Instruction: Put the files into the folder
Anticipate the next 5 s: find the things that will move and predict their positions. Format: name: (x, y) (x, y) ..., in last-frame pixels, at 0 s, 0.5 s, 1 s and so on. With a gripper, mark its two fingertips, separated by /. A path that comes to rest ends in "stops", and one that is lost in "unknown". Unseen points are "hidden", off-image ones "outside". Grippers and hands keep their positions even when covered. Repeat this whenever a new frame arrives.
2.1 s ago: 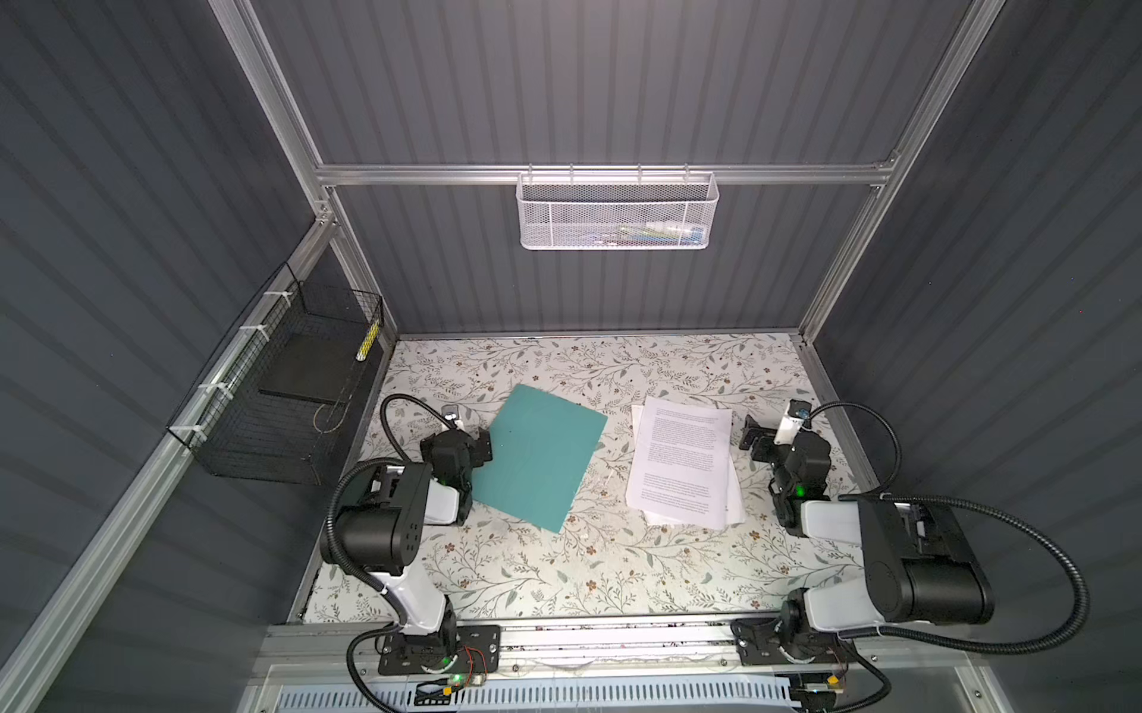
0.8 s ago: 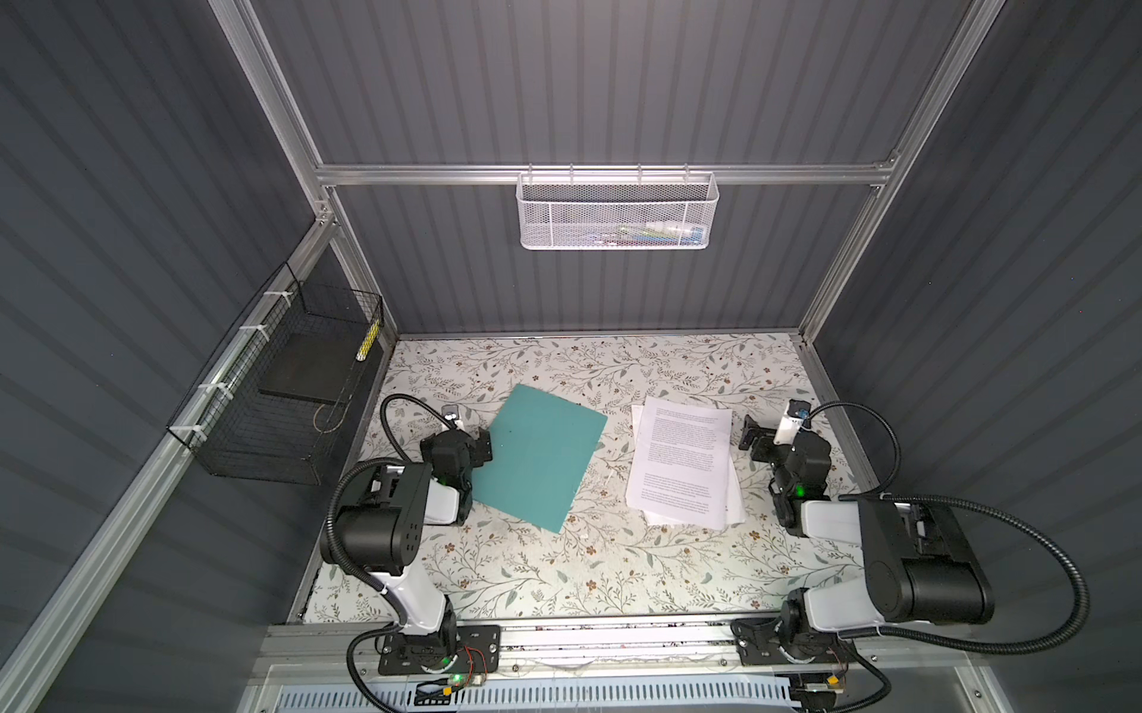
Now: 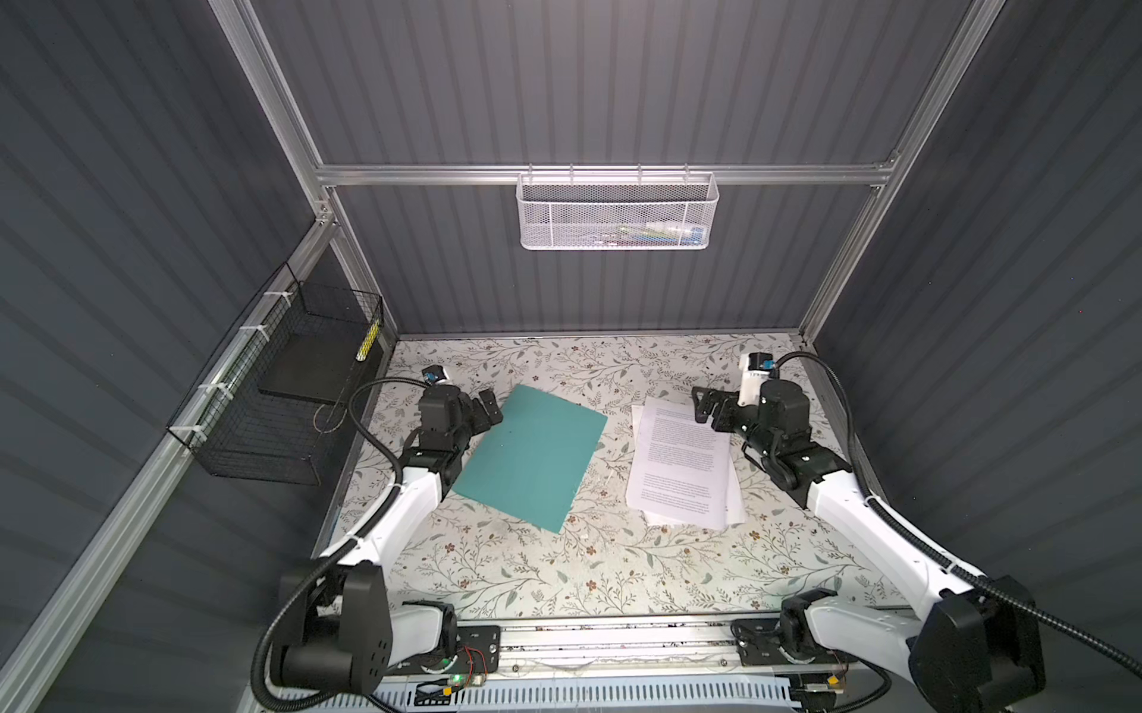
robot's left gripper: (453, 410)/(493, 394) (467, 485)/(494, 458) (478, 493)/(498, 469) (463, 498)/(481, 473) (467, 506)/(484, 480) (467, 502)/(483, 478) (468, 498)/(482, 475) (472, 492)/(483, 473) (475, 489)/(483, 475) (478, 481)/(478, 481) (473, 475)/(473, 475)
robot's right gripper: (694, 389)/(733, 392) (656, 417)/(685, 425) (654, 415)/(681, 423) (654, 416)/(680, 425) (654, 417)/(680, 425) (653, 418)/(679, 427) (653, 418)/(679, 427) (652, 417)/(678, 427) (651, 419)/(676, 428) (649, 420)/(673, 429) (611, 450)/(630, 456)

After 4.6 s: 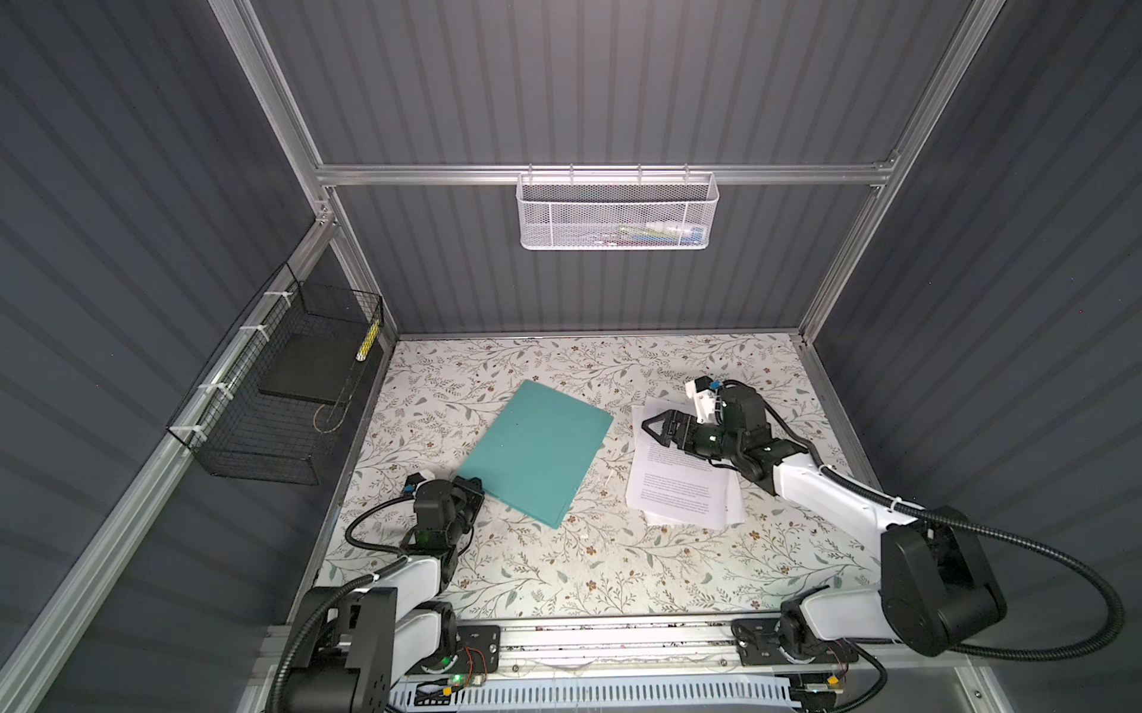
teal folder: (537, 451) (537, 450) (537, 449) (537, 449) (537, 448) (537, 448) (543, 447) (550, 445) (565, 443) (585, 440) (583, 439)
robot's left gripper: (478, 481)/(478, 480) (473, 476)/(473, 475) (481, 475)/(481, 475) (482, 472)/(482, 472) (484, 472)/(484, 471) (484, 472)/(484, 471) (488, 476)/(488, 475) (484, 480)/(498, 445) (461, 463)/(496, 439) (495, 470)/(544, 474) (536, 465)/(579, 484)
robot's right gripper: (643, 425)/(668, 433) (606, 454)/(622, 462) (591, 456)/(599, 466) (584, 450)/(589, 458) (582, 451)/(586, 458) (584, 456)/(589, 465) (581, 447)/(584, 453) (582, 446)/(582, 446) (594, 427)/(594, 427) (606, 417)/(606, 417) (605, 416)/(605, 416)

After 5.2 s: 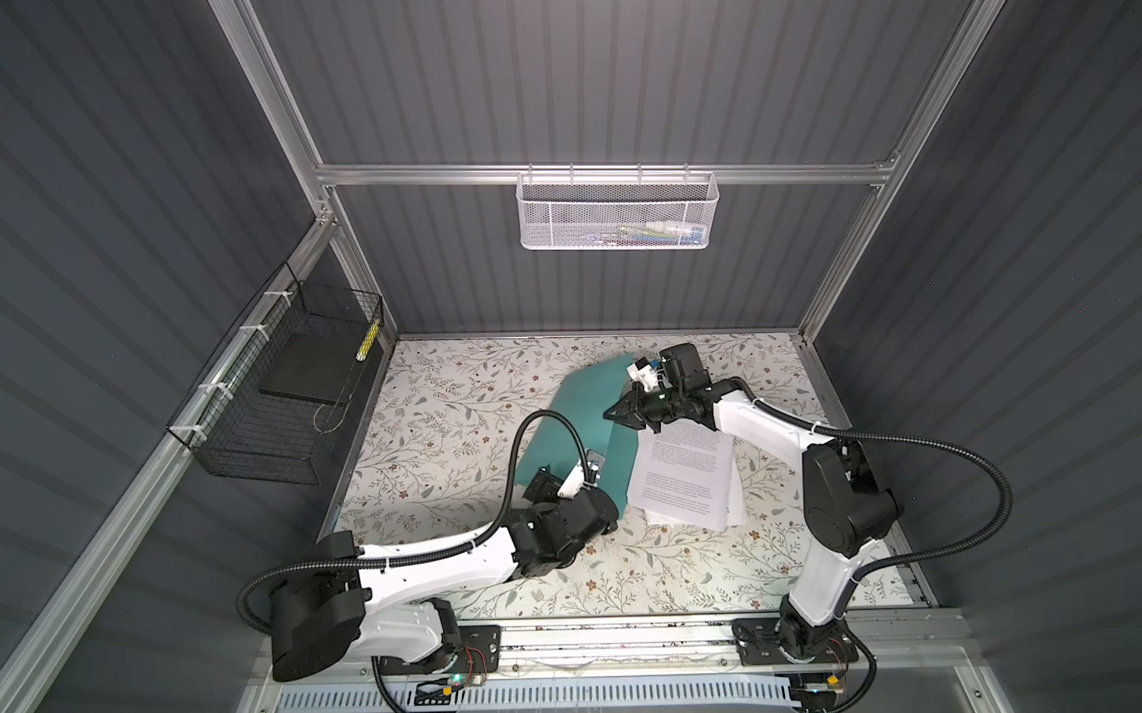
teal folder: (582, 438) (580, 437) (582, 434) (582, 430) (571, 432) (553, 436) (538, 440) stops
robot's left gripper: (550, 469)/(591, 491) (573, 475)/(606, 497) (590, 479)/(591, 480) (580, 462)/(580, 462) (555, 445)/(555, 445) (514, 457)/(515, 456) (443, 499)/(472, 480) (471, 472)/(503, 460) (520, 439)/(548, 432) (531, 432)/(556, 424) (543, 434)/(564, 428)
robot's right gripper: (605, 416)/(605, 416) (604, 416)/(604, 416) (602, 414)/(603, 415) (598, 408)/(606, 417) (597, 391)/(608, 404) (600, 403)/(613, 416) (605, 434)/(621, 445) (610, 443)/(627, 452) (642, 437)/(661, 446) (665, 444)/(685, 455) (720, 440)/(739, 456)

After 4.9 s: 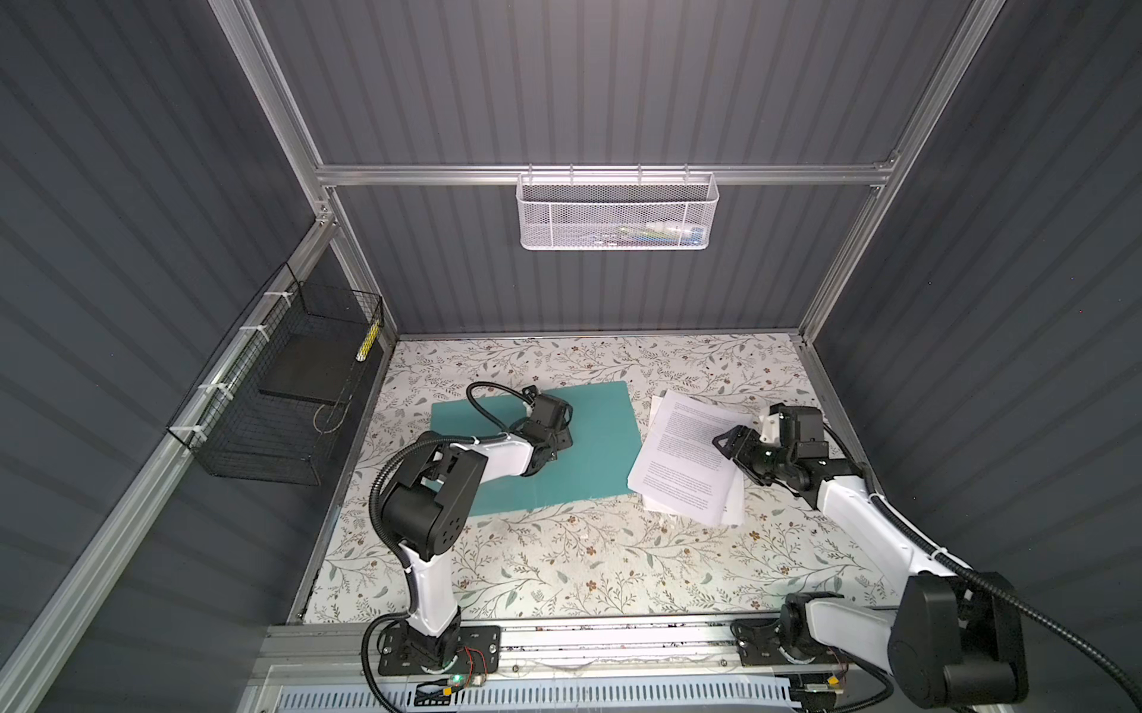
teal folder: (535, 447) (551, 447) (559, 451) stops
white sheet with dense text: (691, 458) (705, 463) (712, 465) (707, 462) (703, 459) (699, 455) (696, 450) (687, 434) (655, 406) (614, 407) (583, 406)
white sheet with heading: (694, 462) (714, 463) stops
robot's left gripper: (541, 435)/(563, 428) (559, 437)/(578, 433) (559, 439)/(580, 435) (560, 438)/(580, 434) (560, 439)/(581, 434) (561, 438)/(581, 434) (558, 445)/(576, 439) (562, 450)/(579, 442) (537, 429)/(559, 420) (491, 445)/(521, 430) (489, 448)/(516, 424)
robot's right gripper: (715, 439)/(734, 455) (736, 460)/(756, 478) (751, 464)/(770, 483) (745, 470)/(763, 488) (730, 468)/(742, 483) (729, 476)/(733, 480) (730, 472)/(730, 473) (715, 440)/(715, 440) (676, 408)/(676, 408) (621, 390)/(621, 390) (606, 413)/(606, 413)

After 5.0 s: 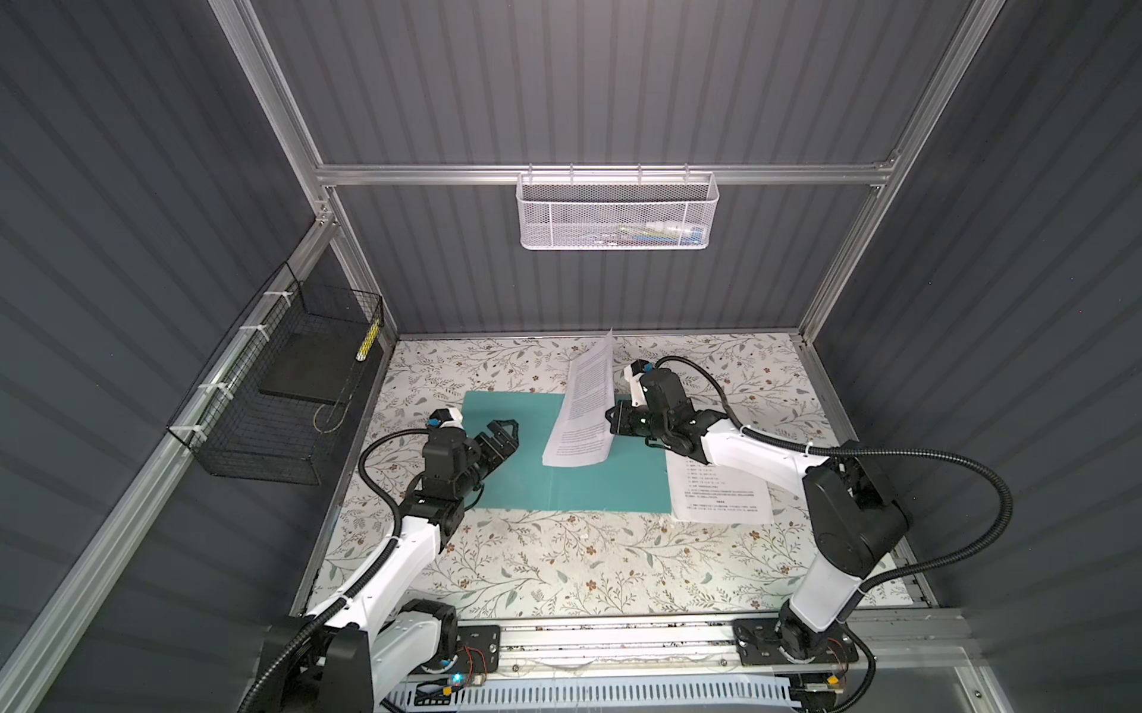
white sheet with dense text: (583, 406) (566, 417) (555, 424) (543, 432) (530, 431) (523, 436) (516, 441) (510, 444) (507, 443) stops
robot's right gripper: (606, 413)/(606, 413) (591, 426)/(591, 426) (580, 434)/(580, 434) (575, 441)/(575, 441) (561, 440)/(561, 440) (553, 445)/(553, 445) (546, 446)/(547, 446) (542, 455)/(542, 455) (542, 454)/(542, 454) (541, 447)/(541, 447) (535, 455)/(535, 455)

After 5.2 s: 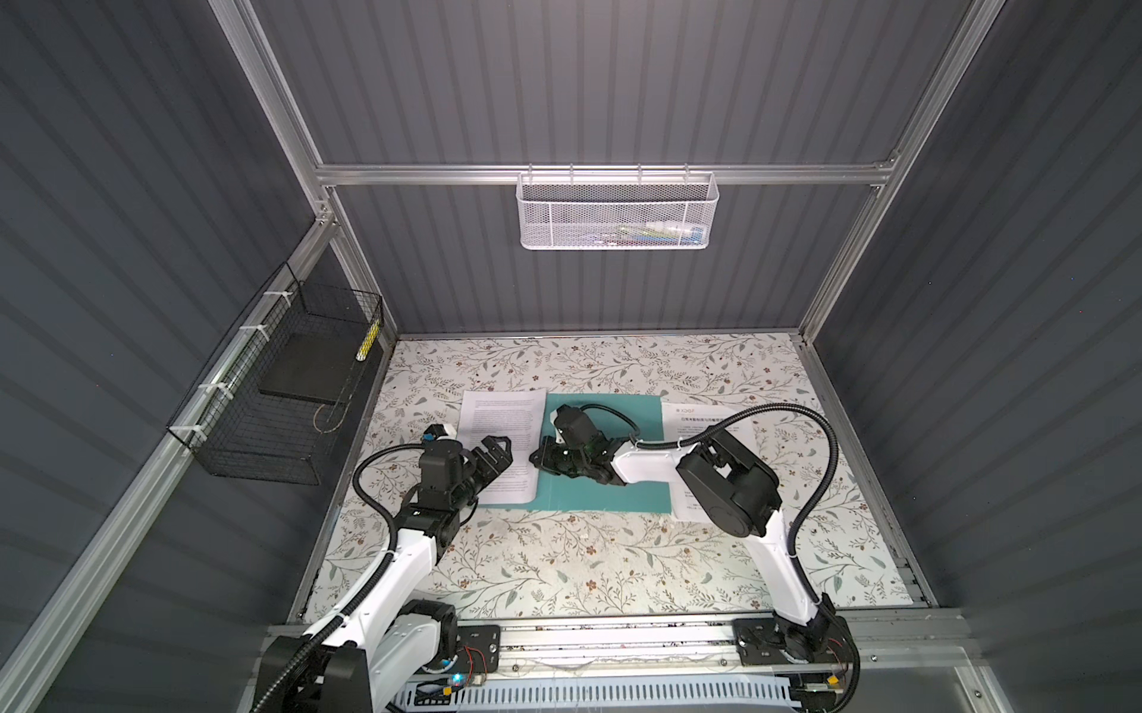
robot's left gripper: (479, 466)/(507, 440) (479, 466)/(507, 441) (479, 466)/(507, 441) (479, 468)/(507, 443) (472, 464)/(502, 439) (464, 468)/(498, 445) (459, 484)/(494, 462) (463, 480)/(498, 459) (476, 482)/(506, 464) (485, 485)/(506, 472) (488, 493)/(502, 483)
robot's right gripper: (530, 458)/(530, 458) (526, 459)/(526, 459) (523, 460)/(523, 460) (520, 464)/(520, 464) (534, 443)/(552, 447) (541, 440)/(545, 440) (529, 460)/(530, 460) (538, 465)/(539, 465) (551, 437)/(556, 438) (572, 450)/(578, 450) (568, 461)/(573, 462)

